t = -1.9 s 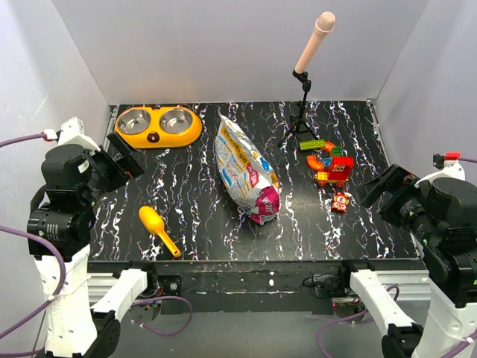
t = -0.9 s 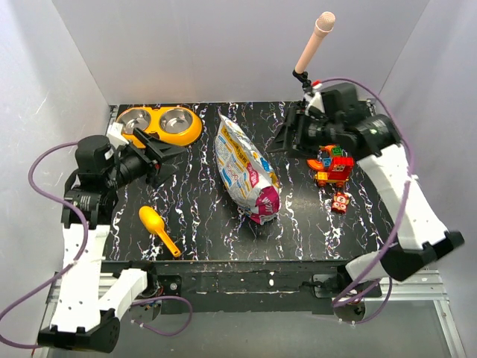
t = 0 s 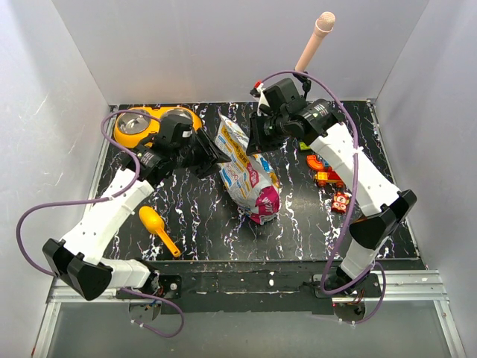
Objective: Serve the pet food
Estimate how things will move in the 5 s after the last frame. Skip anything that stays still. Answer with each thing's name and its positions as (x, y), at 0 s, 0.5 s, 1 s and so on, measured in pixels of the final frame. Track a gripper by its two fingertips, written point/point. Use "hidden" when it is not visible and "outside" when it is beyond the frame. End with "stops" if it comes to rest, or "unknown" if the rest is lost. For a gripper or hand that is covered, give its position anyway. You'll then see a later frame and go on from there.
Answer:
robot's left gripper: (221, 167)/(230, 160) (224, 166)/(234, 156) (229, 163)/(238, 154) (234, 158)/(239, 153) (233, 159)/(239, 154) (241, 154)/(242, 153) (240, 154)/(241, 154) (238, 156)/(239, 156) (224, 162)/(225, 162) (223, 165)/(231, 158) (226, 163)/(226, 162)
robot's right gripper: (248, 152)/(250, 152) (246, 153)/(248, 153) (244, 155)/(244, 155) (241, 157)/(241, 157) (243, 157)/(243, 157) (248, 155)/(248, 155) (246, 155)/(247, 155) (247, 157)/(247, 157) (259, 147)/(259, 147) (253, 154)/(253, 154) (253, 157)/(260, 154)

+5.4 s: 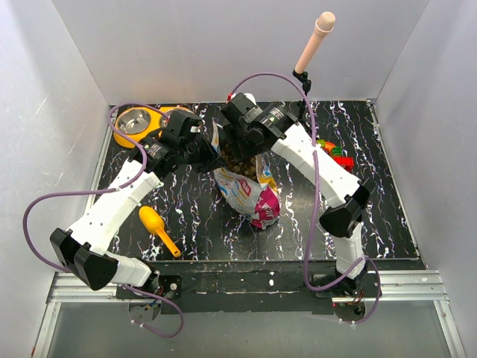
colourful pet food bag: (245, 177) (253, 173) (271, 172) (278, 175) (277, 176) (278, 178) (279, 179) (279, 179) (279, 182) (279, 186) (279, 188)
yellow plastic scoop: (157, 228) (157, 228) (157, 228) (157, 228) (157, 228) (159, 228) (163, 225) (170, 220) (194, 208) (213, 199) (205, 204)
robot's left gripper: (226, 164)/(226, 163) (229, 163)/(230, 162) (240, 157)/(242, 155) (173, 196)/(193, 175) (175, 231)/(188, 218) (166, 252)/(174, 244) (169, 246)/(176, 240) (171, 246)/(174, 244) (214, 214)/(215, 214) (229, 217)/(229, 217) (219, 214)/(224, 210)
robot's right gripper: (243, 156)/(267, 147) (267, 145)/(267, 145) (294, 146)/(294, 146) (295, 151)/(295, 151) (294, 152)/(294, 152) (297, 154)/(297, 154) (297, 155)/(297, 155) (297, 155)/(297, 155) (298, 158)/(298, 158) (298, 162)/(298, 162) (297, 164)/(297, 164)

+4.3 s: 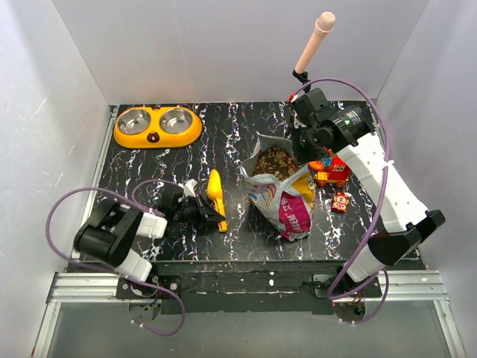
colourful pet food bag: (279, 185) (279, 187) (279, 189) (279, 190) (279, 190) (279, 190) (279, 190) (279, 190) (278, 192) (278, 193) (282, 195)
yellow plastic scoop: (216, 197) (208, 202) (201, 207) (197, 209) (208, 200) (217, 198) (214, 197) (220, 196) (217, 197) (214, 196) (222, 203)
robot's left gripper: (224, 218)/(225, 218) (225, 217)/(228, 215) (205, 212)/(216, 204) (205, 219)/(215, 212) (197, 218)/(210, 208) (203, 220)/(215, 210) (214, 212)/(227, 206) (223, 213)/(232, 210) (219, 213)/(228, 211) (216, 211)/(222, 210) (224, 214)/(229, 213)
robot's right gripper: (298, 162)/(298, 162) (297, 163)/(297, 163) (296, 165)/(296, 165) (296, 166)/(296, 166) (296, 167)/(296, 167) (296, 167)/(296, 167) (296, 167)/(296, 167) (294, 168)/(294, 168) (292, 170)/(292, 170) (293, 174)/(293, 174) (301, 173)/(301, 173)

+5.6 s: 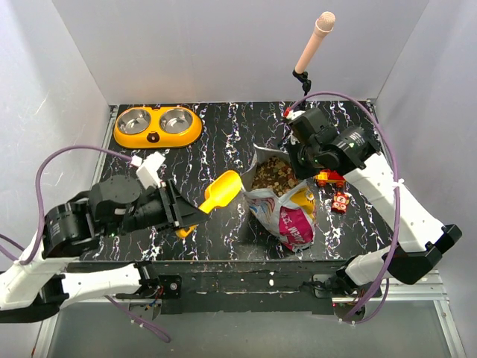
colourful pet food bag: (281, 196) (275, 203) (267, 205) (256, 195) (263, 196) (270, 198) (281, 196) stops
yellow plastic scoop: (214, 198) (228, 201) (239, 201) (241, 193) (234, 198) (246, 188) (255, 184) (248, 184) (250, 178) stops
robot's left gripper: (206, 218)/(210, 216) (238, 200)/(244, 196) (232, 208)/(236, 201) (234, 201)/(238, 195) (227, 210)/(230, 204) (237, 187)/(240, 182) (241, 189)/(242, 186) (232, 189)/(233, 185) (233, 182)/(233, 178) stops
robot's right gripper: (295, 174)/(295, 174) (279, 179)/(279, 179) (273, 175)/(273, 175) (265, 155)/(265, 155) (270, 158)/(270, 158) (274, 169)/(274, 169) (298, 163)/(298, 163) stops

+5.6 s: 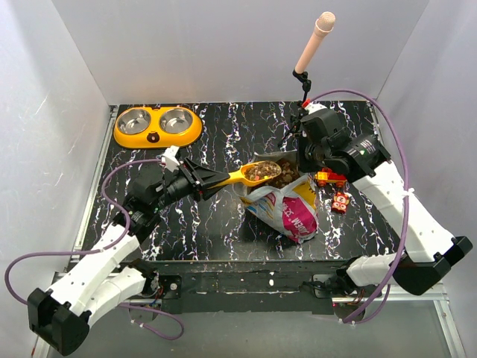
colourful pet food bag: (281, 196) (281, 197) (280, 197) (282, 199) (284, 202) (288, 206) (291, 209) stops
yellow plastic scoop: (250, 175) (254, 169) (257, 164) (249, 146) (239, 123) (205, 105) (170, 108) (164, 121) (166, 126) (167, 122) (166, 120)
robot's left gripper: (228, 179)/(229, 175) (229, 175)/(229, 171) (230, 173)/(229, 170) (227, 170)/(225, 167) (223, 132)/(222, 128) (196, 111)/(195, 107) (153, 117)/(151, 113) (154, 130)/(154, 125) (152, 129)/(151, 124) (159, 123)/(160, 118) (163, 119)/(165, 114)
robot's right gripper: (298, 163)/(298, 163) (297, 163)/(297, 163) (297, 164)/(297, 164) (298, 164)/(298, 164) (299, 167)/(299, 167) (304, 178)/(304, 178) (306, 175)/(306, 175) (308, 173)/(308, 173) (309, 172)/(309, 172) (311, 171)/(311, 171) (314, 170)/(314, 170)

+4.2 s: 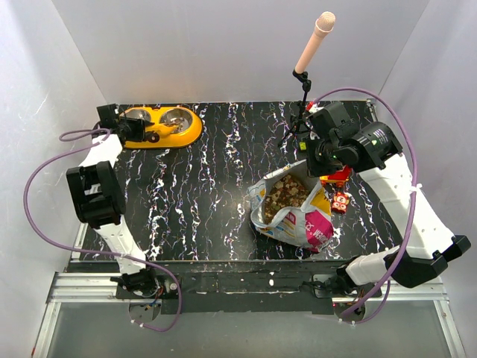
colourful pet food bag: (292, 208) (293, 207) (294, 207) (294, 207) (293, 205) (289, 191) (283, 183) (279, 183) (277, 186) (276, 188) (275, 191)
yellow plastic scoop: (167, 126) (168, 118) (165, 121) (166, 120) (169, 115) (185, 100) (208, 142) (218, 173) (230, 181) (246, 185) (258, 191)
robot's left gripper: (153, 130)/(153, 124) (163, 118)/(165, 112) (163, 119)/(166, 114) (162, 117)/(165, 113) (163, 114)/(166, 109) (174, 108)/(175, 102) (192, 145)/(192, 140) (194, 178)/(195, 172) (221, 190)/(224, 185) (246, 194)/(251, 189) (252, 192)/(255, 188)
robot's right gripper: (310, 172)/(310, 172) (313, 170)/(313, 170) (314, 170)/(314, 170) (313, 172)/(313, 172) (313, 172)/(313, 172) (303, 159)/(303, 159) (294, 146)/(294, 146) (279, 156)/(279, 156) (274, 157)/(274, 157) (271, 161)/(271, 161) (270, 166)/(270, 166)

